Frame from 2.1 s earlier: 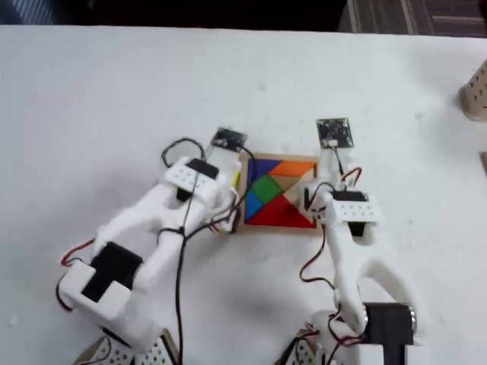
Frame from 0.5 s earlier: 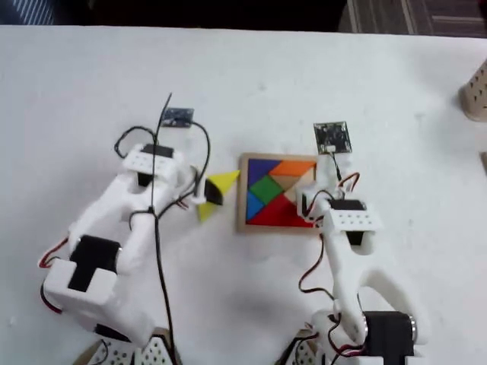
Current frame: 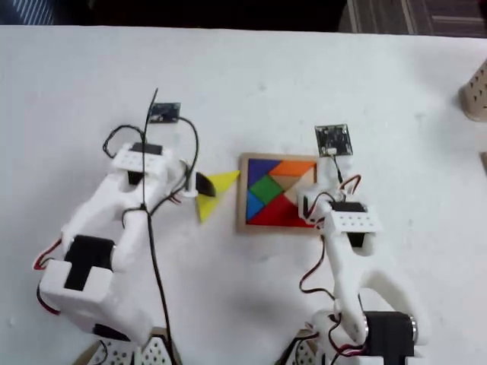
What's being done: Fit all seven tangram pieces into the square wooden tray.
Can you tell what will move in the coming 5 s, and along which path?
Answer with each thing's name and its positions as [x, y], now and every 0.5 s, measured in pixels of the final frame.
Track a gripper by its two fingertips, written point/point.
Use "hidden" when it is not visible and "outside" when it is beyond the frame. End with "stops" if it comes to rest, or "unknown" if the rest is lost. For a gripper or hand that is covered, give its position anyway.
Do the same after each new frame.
left gripper: [167, 185]/[215, 195] [169, 179]/[225, 191] [178, 178]/[227, 194] [188, 176]/[230, 197] [196, 174]/[231, 200] [195, 175]/[231, 202] [195, 176]/[230, 203] [195, 176]/[229, 205] [194, 177]/[223, 205] [194, 177]/[219, 206] [196, 178]/[217, 204]

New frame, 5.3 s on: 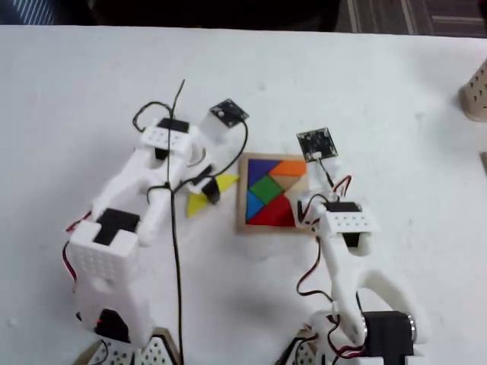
yellow triangle tangram piece: [207, 189] [207, 188] [209, 191] [210, 194] [215, 204] [217, 211] [217, 211] [215, 211] [216, 208] [219, 203] [197, 176]
left gripper: [196, 178]/[216, 203] [194, 176]/[215, 201] [197, 176]/[216, 200] [199, 176]/[218, 198] [210, 189]/[230, 212] [203, 187]/[227, 207] [204, 198]/[230, 229] [204, 201]/[236, 230] [206, 197]/[237, 221] [209, 194]/[234, 214] [185, 172]/[209, 184]

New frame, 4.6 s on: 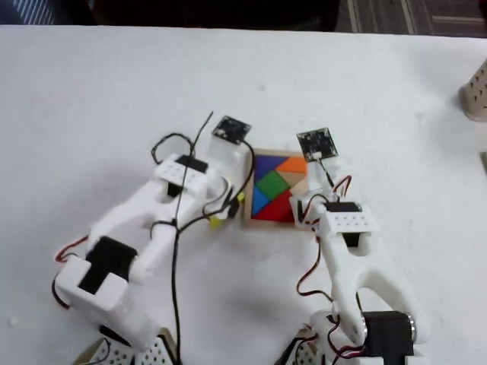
yellow triangle tangram piece: [220, 202] [191, 170] [161, 157] stops
left gripper: [209, 194]/[233, 213] [179, 167]/[203, 177] [150, 157]/[179, 160] [141, 155]/[185, 143] [141, 155]/[191, 142] [144, 155]/[187, 148] [144, 154]/[185, 146] [143, 153]/[188, 141] stops

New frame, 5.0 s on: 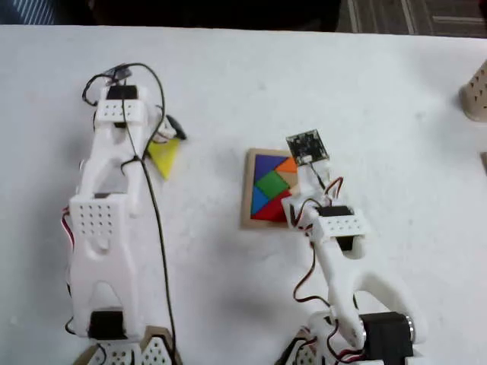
yellow triangle tangram piece: [161, 154] [161, 154] [157, 154] [154, 155] [154, 156] [154, 158] [156, 167] [159, 181] [155, 199] [154, 204] [154, 203]
left gripper: [142, 150]/[186, 138] [142, 150]/[183, 141] [142, 149]/[168, 150] [144, 149]/[155, 158] [144, 147]/[153, 154] [138, 129]/[146, 133] [151, 143]/[161, 150] [160, 159]/[169, 165] [158, 177]/[169, 183] [148, 183]/[173, 189] [142, 187]/[181, 194]

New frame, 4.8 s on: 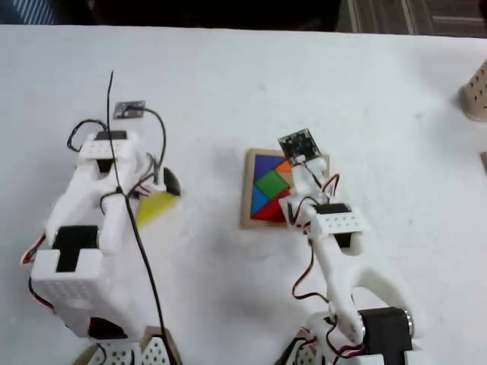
yellow triangle tangram piece: [154, 204] [154, 203] [154, 203] [154, 203] [155, 200] [157, 195] [157, 192] [133, 185] [114, 169] hidden hidden
left gripper: [142, 188]/[180, 195] [142, 186]/[181, 192] [143, 187]/[182, 198] [144, 188]/[184, 203] [146, 188]/[180, 205] [148, 188]/[172, 205] [148, 188]/[168, 204] [124, 182]/[144, 191] [109, 167]/[126, 178] [96, 151]/[114, 158] [88, 139]/[107, 144]

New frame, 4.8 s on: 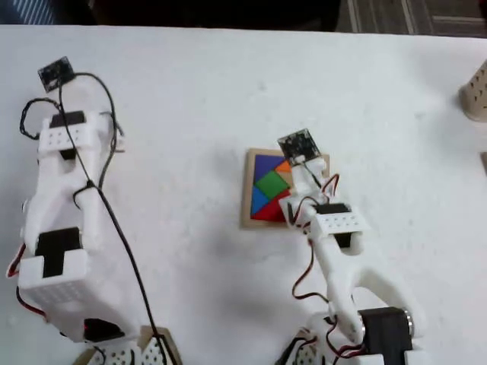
yellow triangle tangram piece: hidden hidden [103, 154] [113, 175] [123, 183] [123, 183] [121, 185] [123, 210] [125, 225] [125, 237] [125, 240]
left gripper: [89, 141]/[107, 147] [86, 136]/[106, 139] [84, 138]/[104, 138] [88, 158]/[97, 163] [96, 171]/[104, 177] [88, 155]/[98, 159] [103, 164]/[112, 168] [105, 188]/[114, 193] [111, 196]/[128, 207] [115, 202]/[139, 219] [112, 202]/[136, 228]

